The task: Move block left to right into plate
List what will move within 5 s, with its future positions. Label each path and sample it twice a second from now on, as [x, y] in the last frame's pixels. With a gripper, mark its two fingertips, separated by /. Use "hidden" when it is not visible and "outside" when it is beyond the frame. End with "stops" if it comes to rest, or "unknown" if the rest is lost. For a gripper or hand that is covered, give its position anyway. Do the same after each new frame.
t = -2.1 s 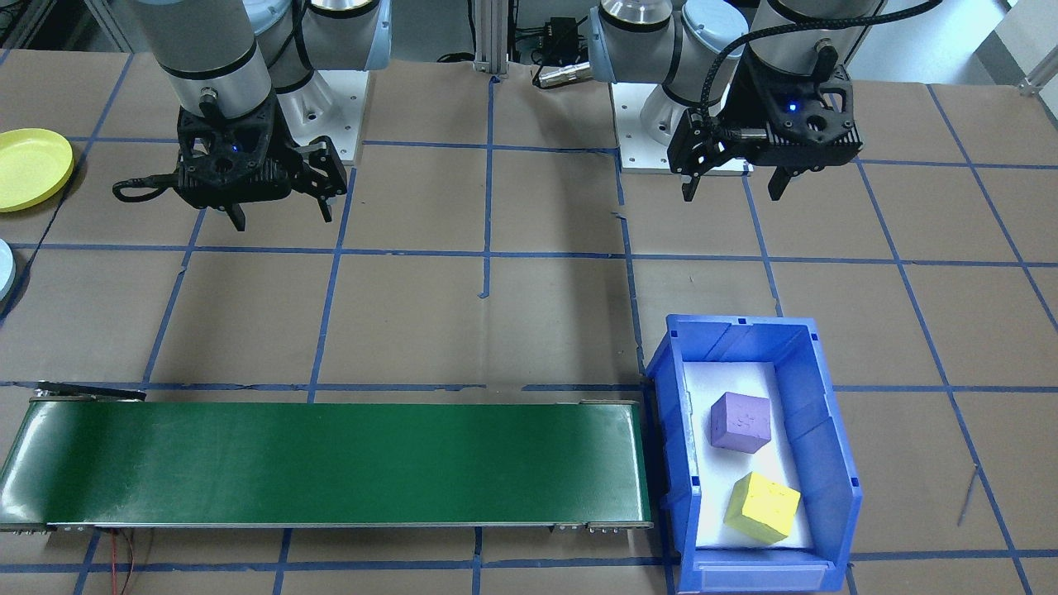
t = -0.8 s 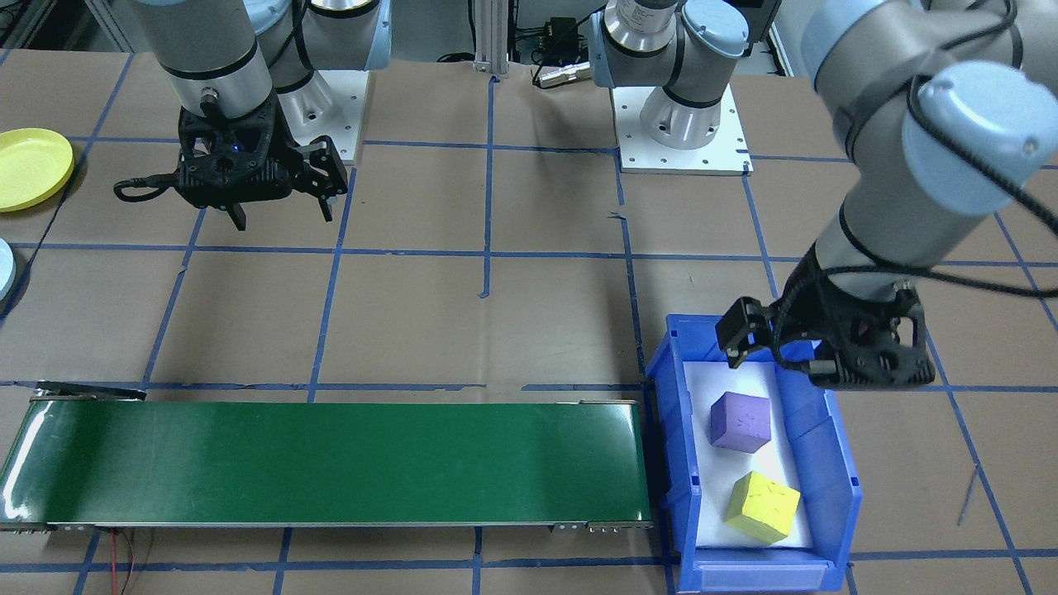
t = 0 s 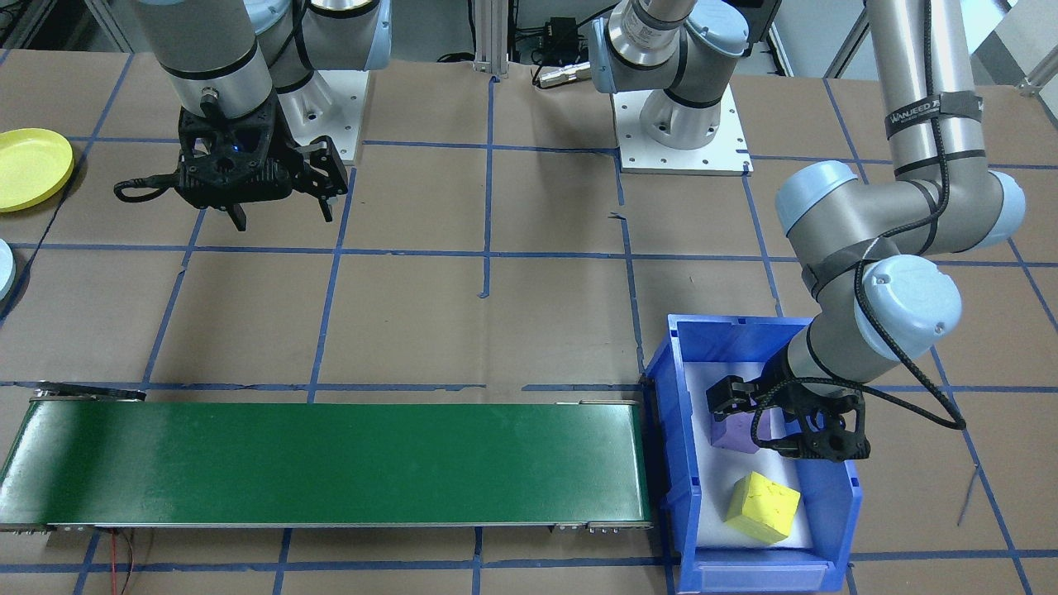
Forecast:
purple block: [741, 421] [741, 421] [718, 425] [682, 431] [645, 437] [608, 448] [573, 457] [548, 455] [522, 452] [497, 451] [471, 451]
left gripper: [241, 230]/[327, 220] [241, 230]/[327, 220] [241, 230]/[327, 221] [240, 231]/[327, 222] [239, 232]/[327, 224] [235, 242]/[324, 231] [234, 261]/[324, 250] [254, 350]/[346, 336] [273, 439]/[368, 422] [281, 476]/[381, 455] [281, 482]/[386, 457]
right gripper: [719, 420]/[793, 448] [719, 427]/[777, 444] [698, 430]/[748, 444] [662, 430]/[711, 446] [627, 430]/[674, 449] [590, 439]/[638, 457] [568, 447]/[617, 467] [635, 456]/[691, 487] [702, 464]/[765, 506] [730, 475]/[791, 516] [735, 487]/[786, 518]

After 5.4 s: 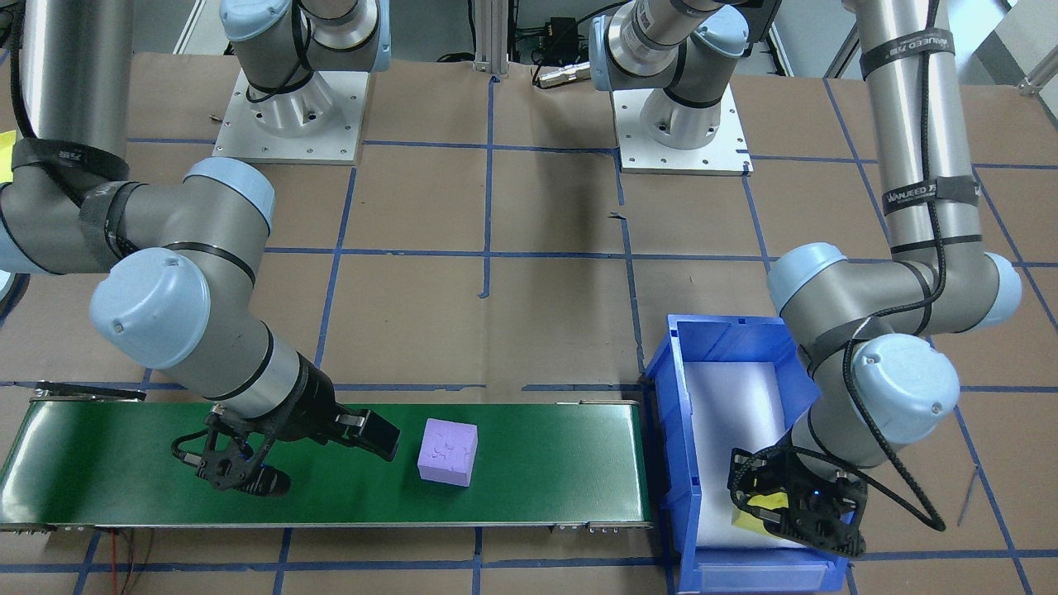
purple block: [448, 451] [421, 453] [394, 454] [332, 453] [232, 449] [132, 445] hidden hidden hidden hidden hidden
yellow block: [762, 506] [715, 466] [669, 426] [632, 416] [606, 440] [579, 464] [554, 463] [529, 462] [504, 461] [478, 461] [452, 461]
left gripper: [281, 488]/[392, 458] [284, 489]/[394, 459] [286, 490]/[396, 460] [250, 482]/[350, 455] [171, 465]/[254, 442] [93, 447]/[158, 428] outside outside outside outside [79, 381]/[169, 374]
right gripper: [739, 497]/[782, 521] [693, 457]/[739, 478] [647, 417]/[696, 435] [610, 408]/[661, 425] [584, 430]/[634, 448] [558, 452]/[607, 472] [611, 360]/[677, 371] [666, 265]/[749, 267] [698, 207]/[791, 207] [703, 195]/[795, 199] [707, 185]/[798, 194]

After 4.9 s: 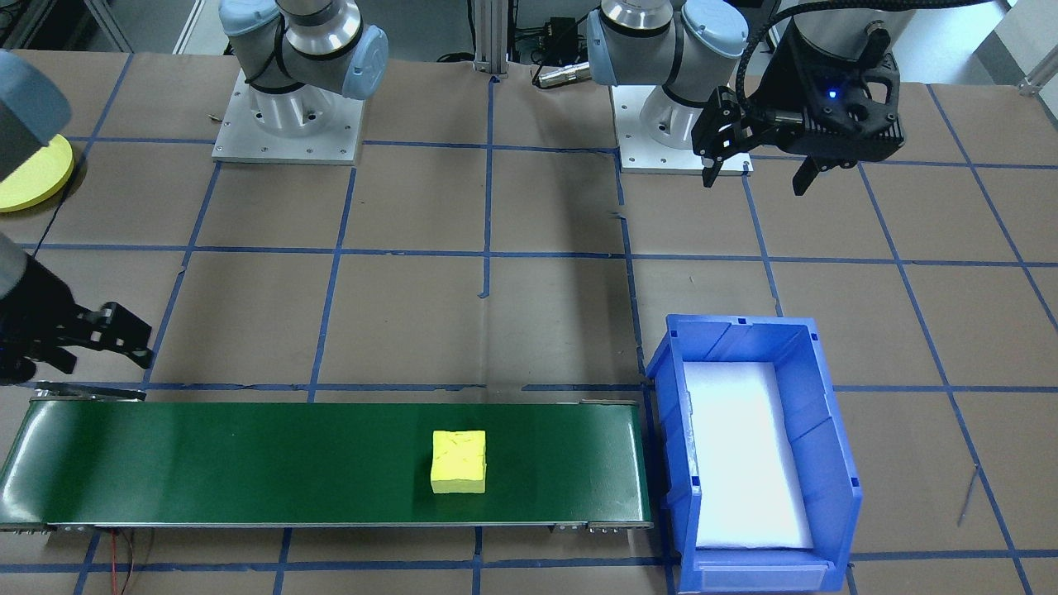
yellow block: [458, 461] [433, 461] [407, 461] [381, 461] [354, 462] [316, 460] [244, 449] [175, 414] [113, 322] [50, 229] [3, 158]
left gripper: [63, 369]/[147, 364] [136, 427]/[245, 409] [194, 468]/[312, 439] [224, 487]/[340, 452] [235, 492]/[350, 456] [234, 490]/[340, 456] [197, 465]/[273, 440] [170, 448]/[225, 430] outside outside outside

